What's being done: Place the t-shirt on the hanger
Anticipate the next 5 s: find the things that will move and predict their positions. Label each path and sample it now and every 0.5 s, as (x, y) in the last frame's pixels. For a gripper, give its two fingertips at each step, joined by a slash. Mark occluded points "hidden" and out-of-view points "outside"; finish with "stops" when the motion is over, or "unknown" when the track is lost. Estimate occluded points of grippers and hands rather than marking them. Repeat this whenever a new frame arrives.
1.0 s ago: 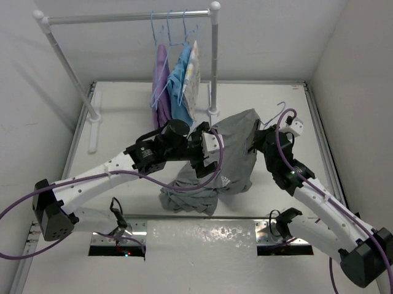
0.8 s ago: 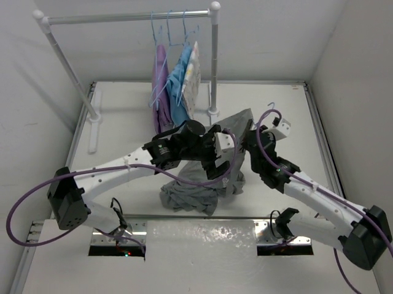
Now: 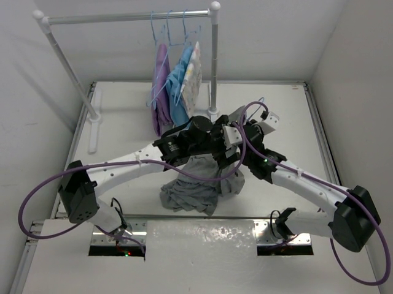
gray t-shirt: (208, 167) (208, 167) (208, 165) (206, 167) (199, 170) (184, 170) (163, 171) (137, 172) (110, 164) (112, 132) (130, 105)
light blue hanger: (236, 126) (234, 127) (232, 123) (226, 125) (212, 134) (178, 140) (144, 143) (110, 141) (78, 120) (90, 69) (118, 40)
robot's left gripper: (232, 133)/(239, 158) (217, 143)/(229, 164) (209, 137)/(224, 157) (213, 145)/(213, 145) (193, 145)/(194, 145) (149, 153)/(149, 154) (112, 162)/(113, 163) (65, 176)/(66, 176) (49, 144)/(50, 144) (70, 97)/(71, 98) (107, 70)/(108, 71)
robot's right gripper: (239, 126)/(240, 127) (239, 128)/(240, 129) (231, 121)/(232, 122) (229, 121)/(229, 122) (220, 124)/(230, 129) (204, 145)/(222, 142) (207, 150)/(225, 140) (213, 150)/(231, 138) (214, 149)/(233, 137) (218, 148)/(238, 138) (219, 149)/(240, 140)

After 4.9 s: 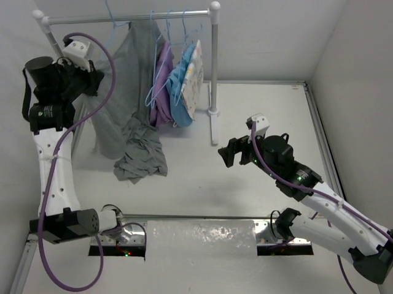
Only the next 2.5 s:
gray t-shirt: (129, 104) (139, 109) (140, 116) stops
light blue hanger: (115, 40) (136, 44) (144, 53) stops
robot's left gripper: (102, 73)/(103, 73) (122, 72)/(123, 72) (125, 82)/(138, 86) (67, 84)/(100, 89) (81, 147)/(102, 144) (98, 154)/(118, 155)
robot's right gripper: (219, 149)/(240, 140) (221, 151)/(241, 142) (222, 154)/(243, 146) (249, 153)/(269, 154) (263, 153)/(283, 158) (265, 153)/(285, 158)

